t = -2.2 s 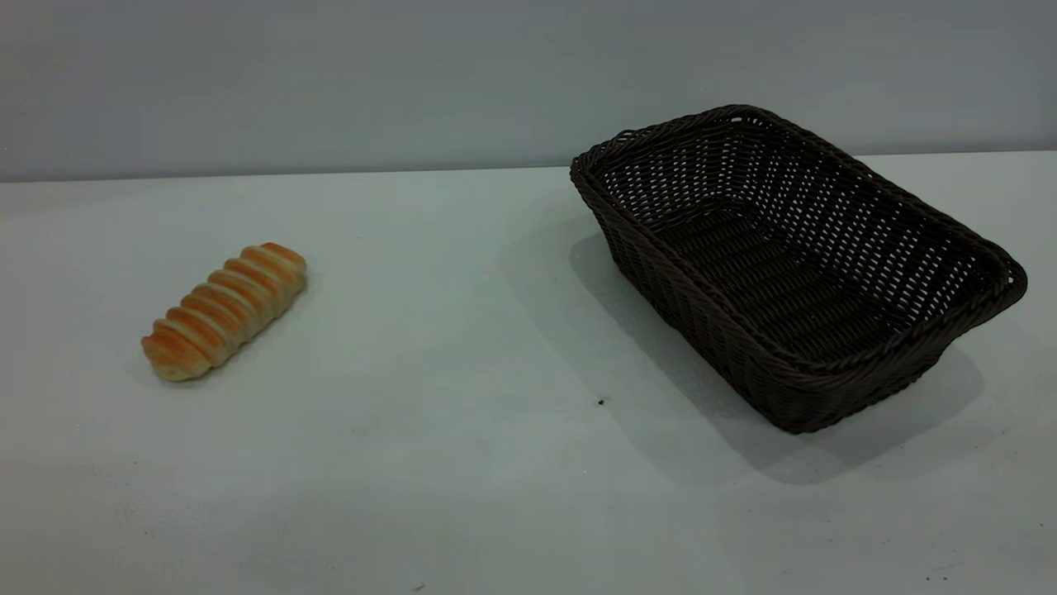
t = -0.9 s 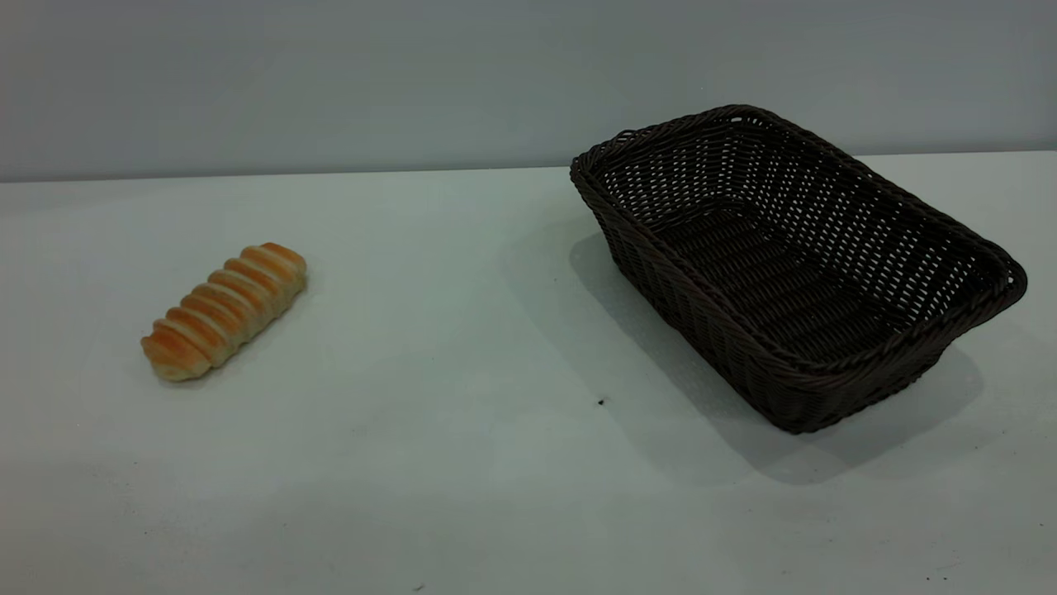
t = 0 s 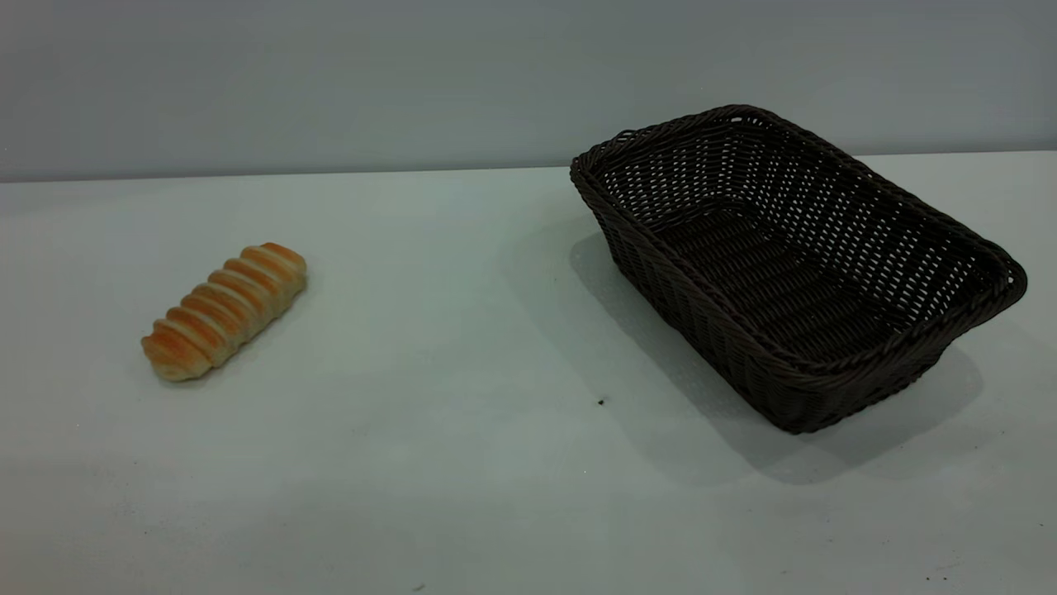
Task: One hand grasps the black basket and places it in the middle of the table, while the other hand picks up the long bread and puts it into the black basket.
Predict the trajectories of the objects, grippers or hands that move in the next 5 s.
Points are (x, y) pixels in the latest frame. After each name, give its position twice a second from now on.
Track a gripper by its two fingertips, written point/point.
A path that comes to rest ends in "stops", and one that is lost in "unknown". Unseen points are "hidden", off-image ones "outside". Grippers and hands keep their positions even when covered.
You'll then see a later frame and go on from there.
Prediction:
black wicker basket: (793, 269) (793, 269) (793, 269) (793, 269) (793, 269) (793, 269) (779, 263) (690, 259) (591, 262) (530, 327) (537, 327)
robot's right gripper: outside outside outside outside (972, 301)/(1048, 342) (912, 304)/(975, 349) (885, 307)/(934, 347) (864, 289)/(877, 298) (755, 242)/(768, 245) (689, 293)/(703, 295) (704, 220)/(751, 228)

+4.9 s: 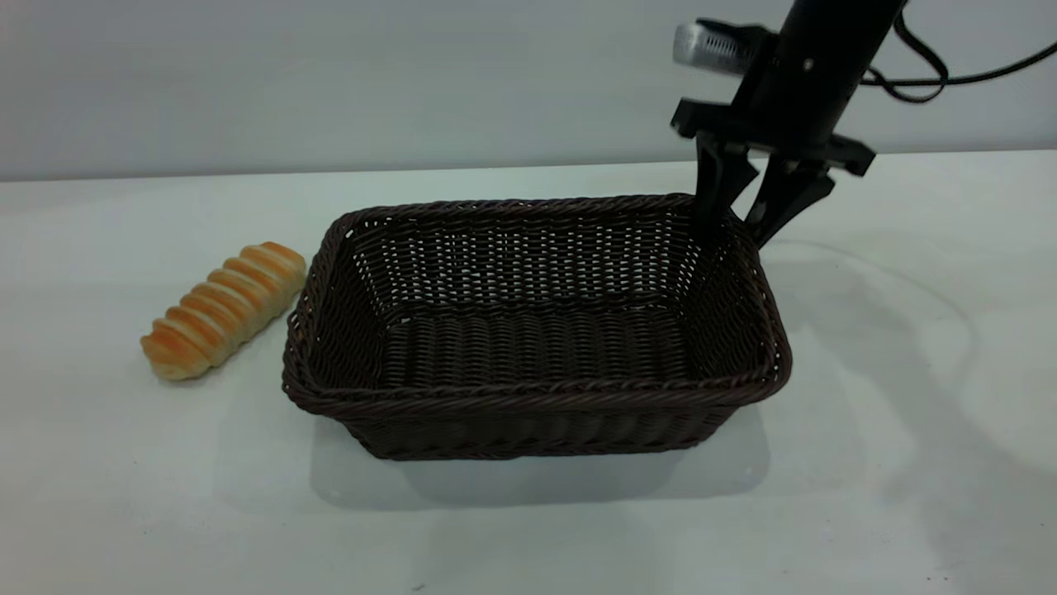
long striped bread: (225, 311) (225, 311) (225, 311) (225, 312) (225, 313) (243, 253) (312, 125) (474, 224) (509, 348) (510, 359) (510, 359)
robot's left gripper: outside outside outside outside/(4, 215) (150, 285)/(196, 295) (182, 321)/(202, 325) (291, 123)/(296, 122) (440, 230)/(446, 231) (405, 216)/(443, 217) outside outside
robot's right gripper: (699, 237)/(742, 244) (830, 97)/(882, 96) outside outside outside outside outside outside outside outside outside

